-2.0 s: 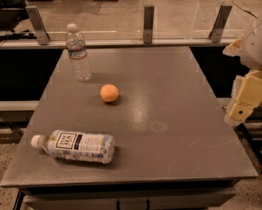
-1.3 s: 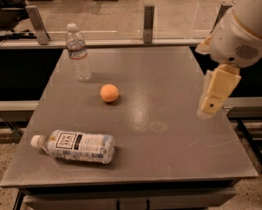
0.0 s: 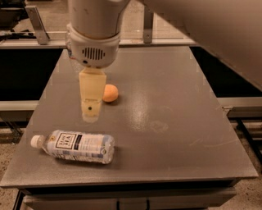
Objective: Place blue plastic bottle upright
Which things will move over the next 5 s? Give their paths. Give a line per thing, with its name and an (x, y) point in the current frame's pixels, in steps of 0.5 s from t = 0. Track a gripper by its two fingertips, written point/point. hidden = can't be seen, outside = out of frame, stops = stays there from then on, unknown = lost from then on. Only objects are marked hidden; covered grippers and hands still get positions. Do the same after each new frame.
blue-labelled plastic tea bottle: (75, 146) (75, 146) (75, 146) (75, 146) (75, 146) (75, 146) (75, 146) (66, 138) (57, 129) (69, 124) (90, 130)
robot gripper with yellow fingers: (90, 120)/(91, 91) (66, 137)/(71, 105) (54, 143)/(61, 110) (43, 157)/(50, 122) (41, 170)/(48, 133) (50, 174)/(57, 138) (63, 166)/(67, 137) (55, 156)/(59, 130) (46, 145)/(51, 122) (58, 139)/(64, 116) (78, 146)/(84, 121)

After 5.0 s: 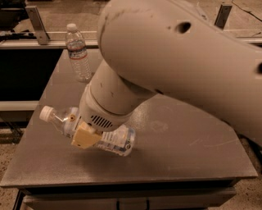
blue-labelled plastic tea bottle: (90, 130) (109, 117) (123, 101) (133, 88) (138, 83) (146, 86) (148, 86) (161, 83) (172, 81) (181, 90) (185, 98)
robot gripper with yellow fingers: (78, 146)/(84, 121) (97, 128)/(103, 105) (112, 110)/(120, 88) (122, 95)/(132, 74) (128, 91)/(139, 71) (137, 97)/(149, 74) (139, 98)/(152, 75) (152, 94)/(167, 73) (163, 90)/(179, 71) (172, 97)/(188, 80) (177, 105)/(192, 88)

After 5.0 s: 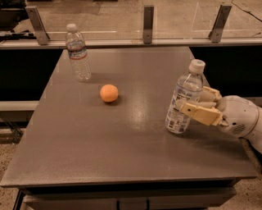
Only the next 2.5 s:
blue-labelled plastic tea bottle: (185, 98) (183, 102) (181, 103) stops
robot gripper with yellow fingers: (177, 105)/(192, 88) (174, 109)/(189, 91) (172, 112)/(187, 92) (180, 129)/(195, 84) (193, 130)/(206, 76) (202, 128)/(214, 71)

